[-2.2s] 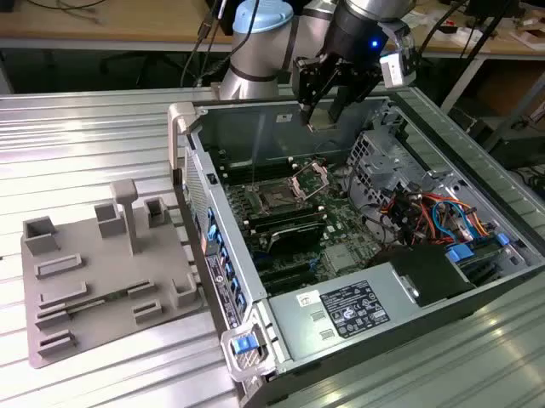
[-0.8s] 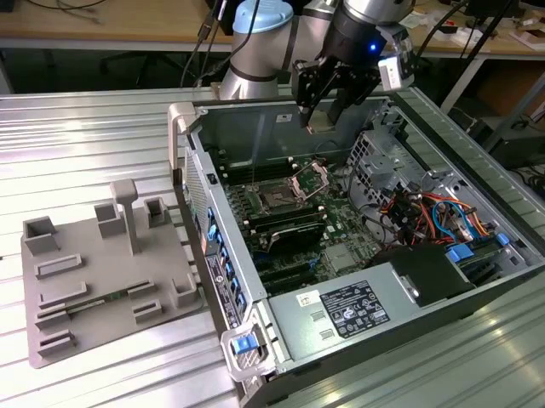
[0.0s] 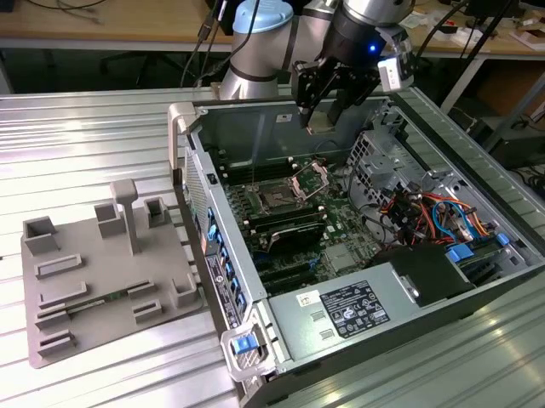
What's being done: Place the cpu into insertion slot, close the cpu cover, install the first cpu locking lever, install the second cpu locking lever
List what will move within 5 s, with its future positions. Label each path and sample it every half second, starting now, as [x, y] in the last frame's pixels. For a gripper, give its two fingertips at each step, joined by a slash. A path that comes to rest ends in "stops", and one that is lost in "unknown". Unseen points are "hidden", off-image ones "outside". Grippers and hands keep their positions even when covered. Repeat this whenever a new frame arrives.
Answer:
square CPU chip: [320, 124] [320, 125] [320, 125] [320, 126] [320, 127] [320, 128] [319, 129] [319, 132] [319, 133] stops
gripper: [328, 122]/[304, 123] [328, 123]/[304, 124] [328, 123]/[304, 124] [328, 124]/[304, 125] [328, 124]/[304, 125] [328, 125]/[303, 126] [328, 127]/[304, 129] [328, 129]/[304, 130] [328, 131]/[304, 133] [328, 133]/[303, 134] [328, 136]/[304, 137]

